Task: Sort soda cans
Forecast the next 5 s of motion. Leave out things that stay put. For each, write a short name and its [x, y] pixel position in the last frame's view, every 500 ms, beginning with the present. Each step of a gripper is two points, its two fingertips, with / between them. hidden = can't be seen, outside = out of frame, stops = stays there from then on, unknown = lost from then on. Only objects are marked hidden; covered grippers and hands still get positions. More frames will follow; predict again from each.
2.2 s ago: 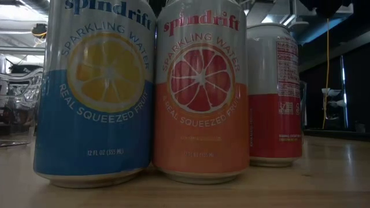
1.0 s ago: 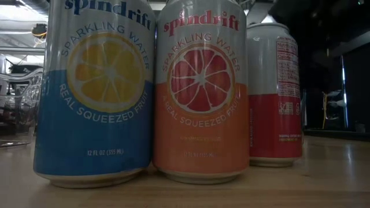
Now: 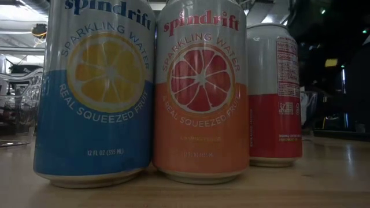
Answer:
right gripper: [283, 118]/[301, 121] [274, 105]/[296, 107] [270, 85]/[293, 88] [269, 78]/[292, 81] [269, 78]/[292, 81] [269, 78]/[292, 81] [269, 78]/[292, 81] [269, 78]/[292, 81] [269, 78]/[292, 81] [269, 78]/[292, 81] [265, 76]/[288, 79]

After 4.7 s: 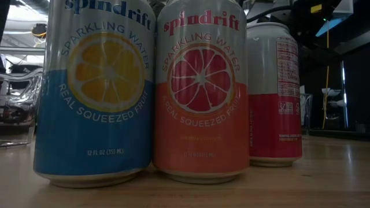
right gripper: [269, 78]/[292, 81] [263, 75]/[286, 78] [260, 75]/[283, 78] [250, 75]/[275, 78] [240, 75]/[267, 78] [228, 75]/[257, 78] [211, 72]/[240, 75] [211, 72]/[240, 75] [208, 75]/[237, 78] stops

